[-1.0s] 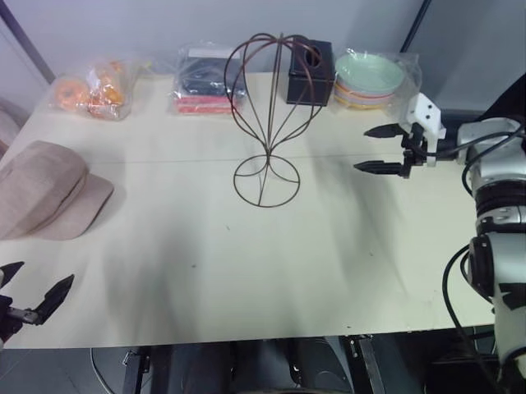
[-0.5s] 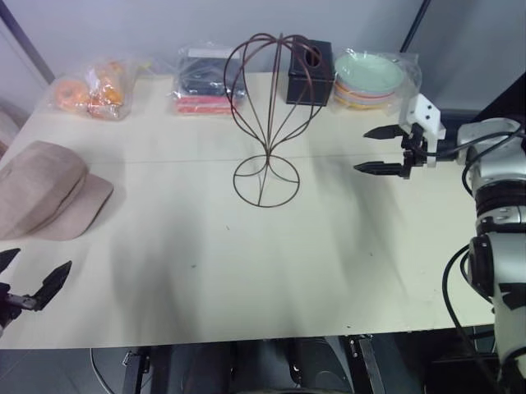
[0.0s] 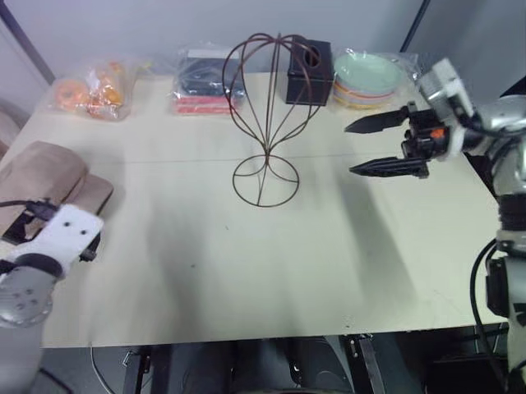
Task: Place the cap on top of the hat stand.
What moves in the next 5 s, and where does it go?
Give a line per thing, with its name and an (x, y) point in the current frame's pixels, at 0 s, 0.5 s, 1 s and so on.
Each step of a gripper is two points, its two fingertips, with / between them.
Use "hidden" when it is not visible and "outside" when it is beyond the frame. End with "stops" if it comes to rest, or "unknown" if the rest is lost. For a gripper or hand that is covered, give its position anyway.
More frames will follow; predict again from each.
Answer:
beige cap: (45, 191) (52, 180) (51, 168) (63, 117) (92, 2) hidden (294, 91) (289, 99) (284, 100) (284, 100) (273, 95)
left gripper: (59, 204)/(99, 230) (74, 185)/(105, 212) (83, 172)/(101, 191) (95, 130)/(103, 137) (111, 30)/(121, 34) (227, 47)/(234, 54) (243, 122)/(244, 146) (228, 133)/(245, 171) (147, 140)/(182, 173) (150, 159)/(173, 195) (146, 150)/(170, 184)
right gripper: (344, 130)/(349, 169) (337, 136)/(354, 188) (335, 137)/(353, 194) (352, 126)/(362, 181) (387, 103)/(385, 155) (412, 103)/(404, 152) (415, 111)/(400, 156) (391, 129)/(366, 172) (358, 155)/(332, 199) (309, 145)/(286, 181) (300, 144)/(305, 162)

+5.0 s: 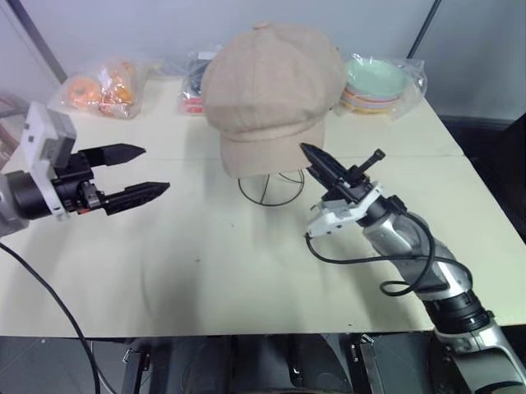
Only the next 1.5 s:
beige cap: (273, 95) (262, 90) (262, 91) (275, 102)
left gripper: (146, 150)/(170, 184) (147, 147)/(171, 181) (152, 142)/(176, 177) (155, 142)/(178, 177)
right gripper: (300, 144)/(305, 162) (298, 134)/(304, 152) (299, 145)/(301, 166) (329, 169)/(312, 209)

